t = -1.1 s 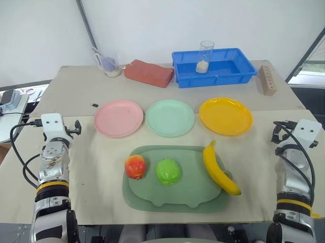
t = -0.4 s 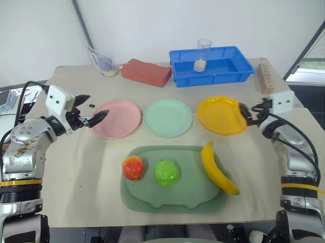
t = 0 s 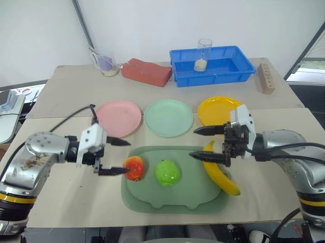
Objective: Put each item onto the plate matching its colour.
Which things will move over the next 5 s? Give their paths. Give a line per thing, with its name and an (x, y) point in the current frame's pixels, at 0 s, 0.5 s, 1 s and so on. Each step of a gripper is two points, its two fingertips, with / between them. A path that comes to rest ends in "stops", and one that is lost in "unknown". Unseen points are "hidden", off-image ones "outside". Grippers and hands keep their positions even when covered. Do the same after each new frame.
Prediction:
red-yellow pomegranate: (134, 168) (139, 168) (145, 166) (136, 151) (123, 133) (110, 115) (107, 118) (105, 119) (108, 119) hidden hidden
green round fruit: (168, 173) (172, 174) (172, 173) (171, 173) (170, 173) (169, 173) (169, 173) (170, 172) (173, 171) (172, 153) (169, 127)
left gripper: (131, 170)/(131, 144) (140, 178)/(140, 152) (148, 177)/(148, 155) (140, 158)/(136, 142) (130, 136)/(122, 124) (119, 113)/(107, 106) (138, 146)/(137, 126) (158, 180)/(168, 155) (168, 184)/(179, 160) (169, 164)/(175, 142) (169, 134)/(168, 115)
right gripper: (189, 154)/(193, 132) (181, 165)/(181, 137) (181, 164)/(181, 137) (176, 153)/(180, 126) (171, 139)/(179, 115) (166, 125)/(178, 103) (187, 148)/(195, 124) (195, 170)/(201, 143) (199, 177)/(205, 150) (198, 168)/(205, 142) (193, 149)/(203, 126)

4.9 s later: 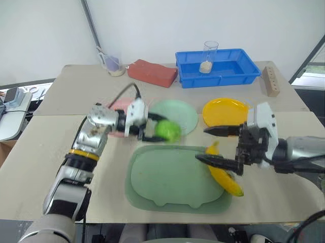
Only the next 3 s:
green round fruit: (168, 131) (171, 109) (176, 119) stops
yellow banana: (221, 171) (221, 174) (220, 173) (220, 172) (219, 168) (219, 146) (235, 111)
left gripper: (167, 140)/(168, 119) (179, 112)/(168, 101) (179, 108)/(168, 92) (172, 153)/(180, 123) (174, 163)/(186, 131) (179, 145)/(183, 116) (190, 114)/(179, 93)
right gripper: (195, 156)/(203, 131) (187, 123)/(205, 107) (190, 130)/(208, 114) (205, 166)/(221, 154) (209, 174)/(222, 166) (214, 153)/(226, 146) (225, 112)/(241, 106)

